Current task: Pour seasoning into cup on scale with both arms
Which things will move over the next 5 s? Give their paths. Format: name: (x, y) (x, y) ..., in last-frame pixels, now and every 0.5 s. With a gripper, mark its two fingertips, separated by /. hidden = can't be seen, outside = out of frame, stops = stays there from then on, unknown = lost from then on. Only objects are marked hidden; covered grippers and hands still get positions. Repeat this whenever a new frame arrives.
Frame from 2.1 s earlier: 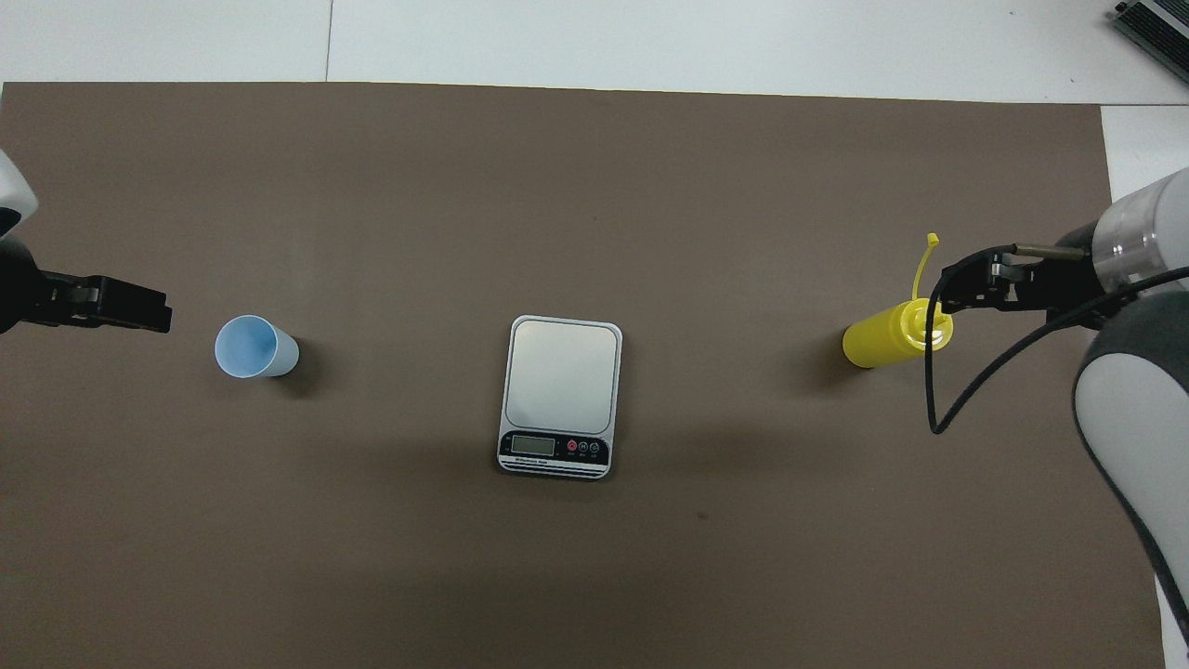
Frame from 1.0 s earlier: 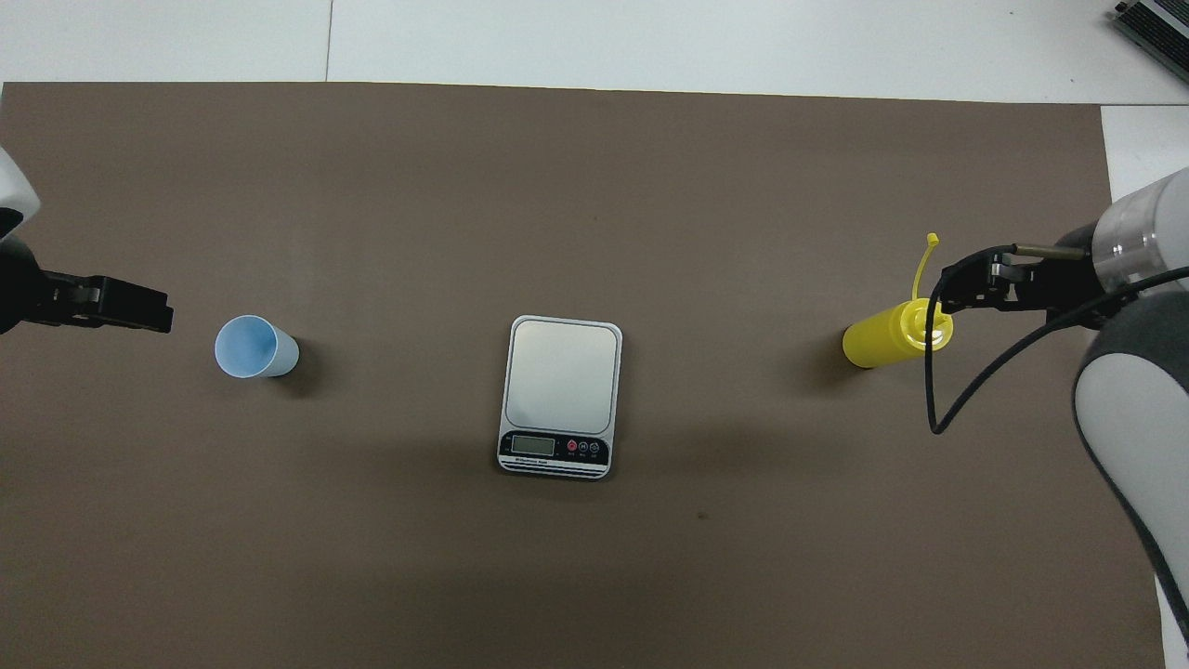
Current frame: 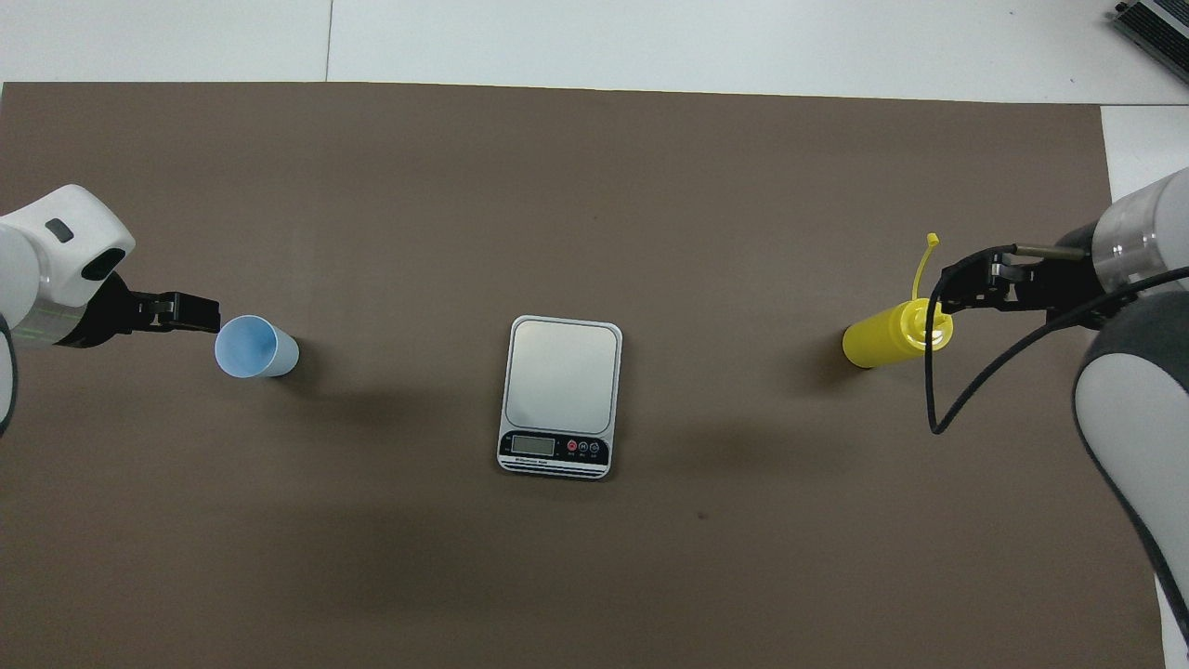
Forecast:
blue cup: (256, 347) (256, 347) (257, 347) (256, 344) (267, 325) (329, 287) (498, 330) (551, 349) (556, 357) stops
robot's left gripper: (208, 320)/(124, 322) (228, 333)/(154, 343) (249, 351)/(180, 368) (240, 355)/(220, 360) (214, 321)/(211, 321) (278, 283)/(275, 283) (472, 336)/(469, 336) (527, 353)/(525, 353) (527, 361)/(524, 361) (526, 359)/(524, 359) (549, 348)/(507, 353)

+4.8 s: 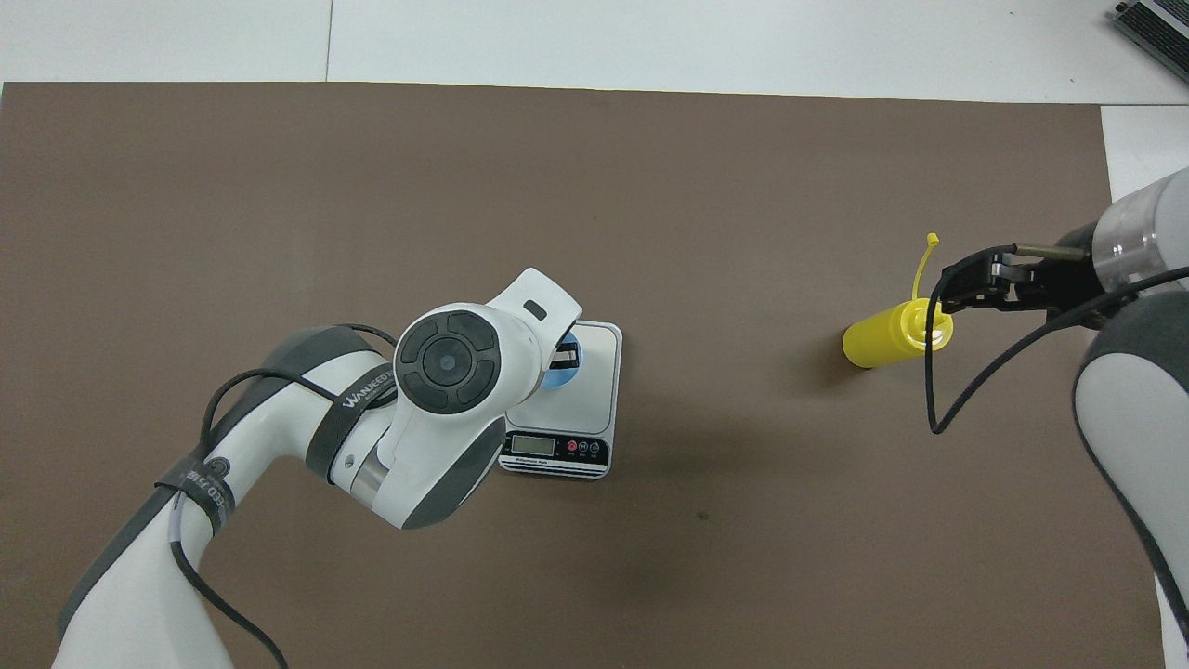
yellow squeeze bottle: (895, 334) (895, 334) (895, 334) (895, 334) (895, 334) (895, 334) (895, 334) (890, 342) (848, 322) (742, 296) (681, 269)
robot's left gripper: (535, 355)/(519, 357) (551, 330)/(476, 339) (432, 297)/(343, 301) (268, 304)/(171, 299) (185, 309)/(87, 302) (158, 304)/(52, 295) stops
robot's right gripper: (1048, 317)/(950, 302) (1046, 317)/(948, 302) (1061, 322)/(962, 305) (1077, 317)/(1003, 260) (1084, 310)/(1033, 240) (1018, 314)/(984, 247) (961, 348)/(931, 286) (913, 382)/(888, 318) (853, 357)/(838, 312) (735, 320)/(727, 280) (685, 294)/(675, 256)

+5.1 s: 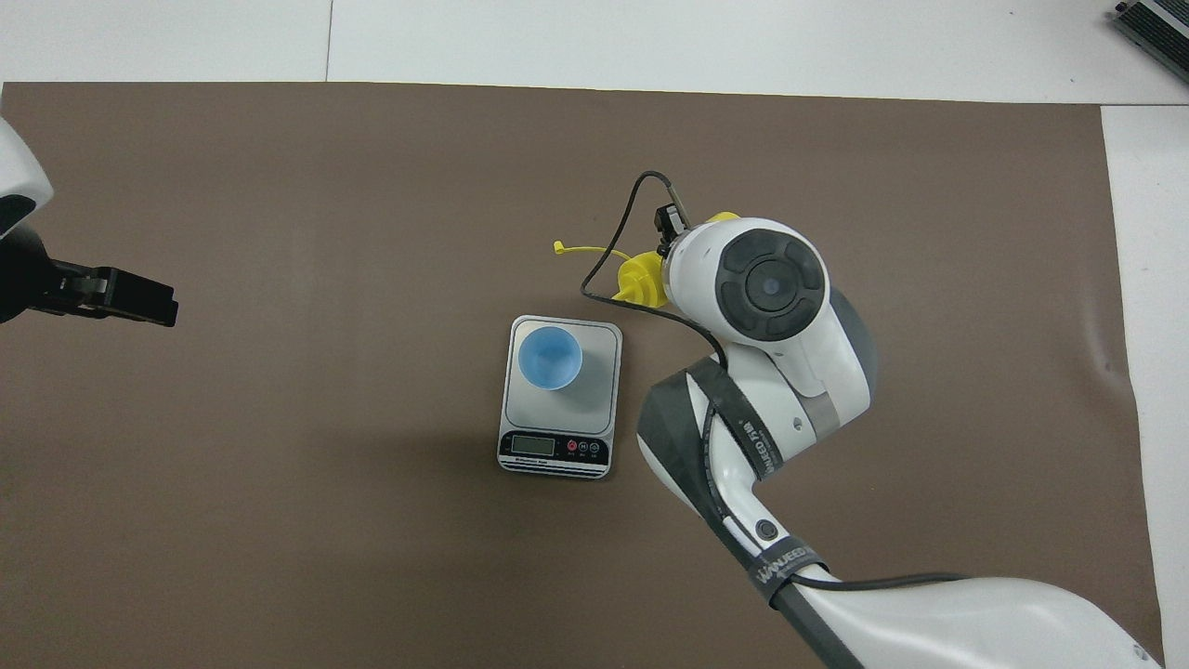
yellow squeeze bottle: (678, 260) (650, 221) (626, 205) (576, 229) (576, 225) (584, 221) (618, 226) (653, 240) (693, 264) (763, 283) (862, 309)
robot's right gripper: (684, 282)/(670, 245) (658, 242)/(626, 216) (635, 217)/(596, 198) (589, 238)/(548, 223) (592, 231)/(551, 218) (598, 228)/(557, 214) (617, 242)/(584, 215) (651, 265)/(635, 225) (695, 295)/(687, 254) (777, 309)/(772, 270) (848, 330)/(845, 291)

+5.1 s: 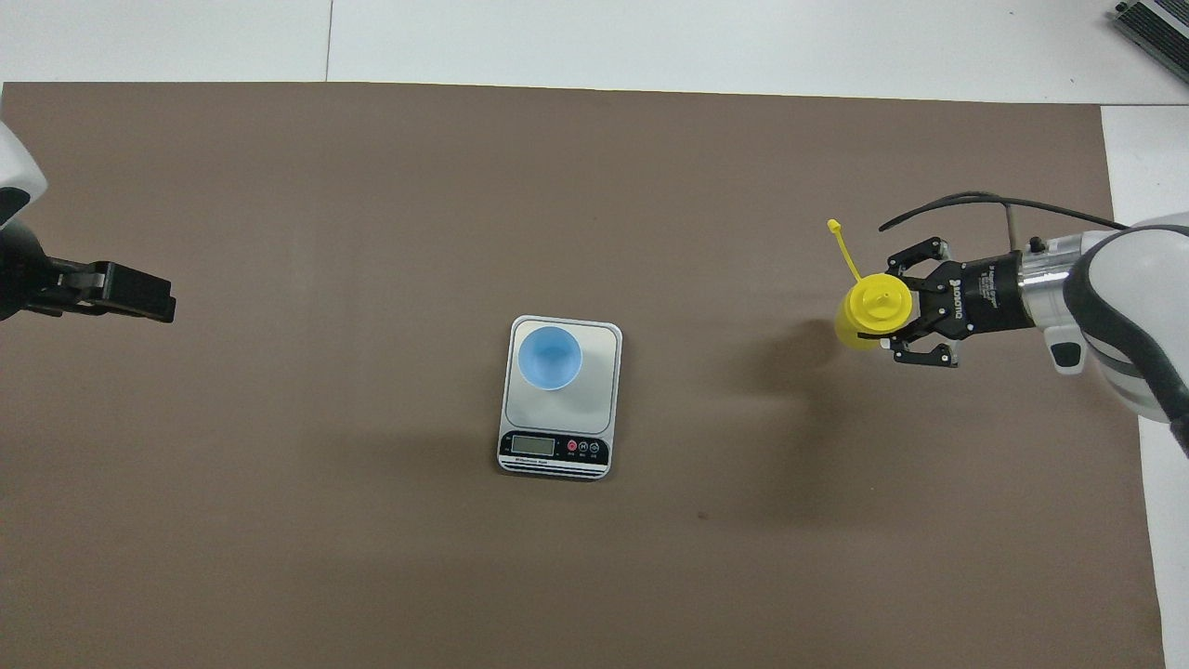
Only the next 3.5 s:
yellow squeeze bottle: (873, 312) (888, 342) (903, 344) stops
robot's right gripper: (856, 333)/(854, 295) (883, 367)/(881, 314) (982, 383)/(970, 311) (1056, 379)/(1001, 326) (1022, 358)/(938, 335) (1035, 319)/(939, 300) (1052, 321)/(953, 303) (1064, 326)/(965, 305)

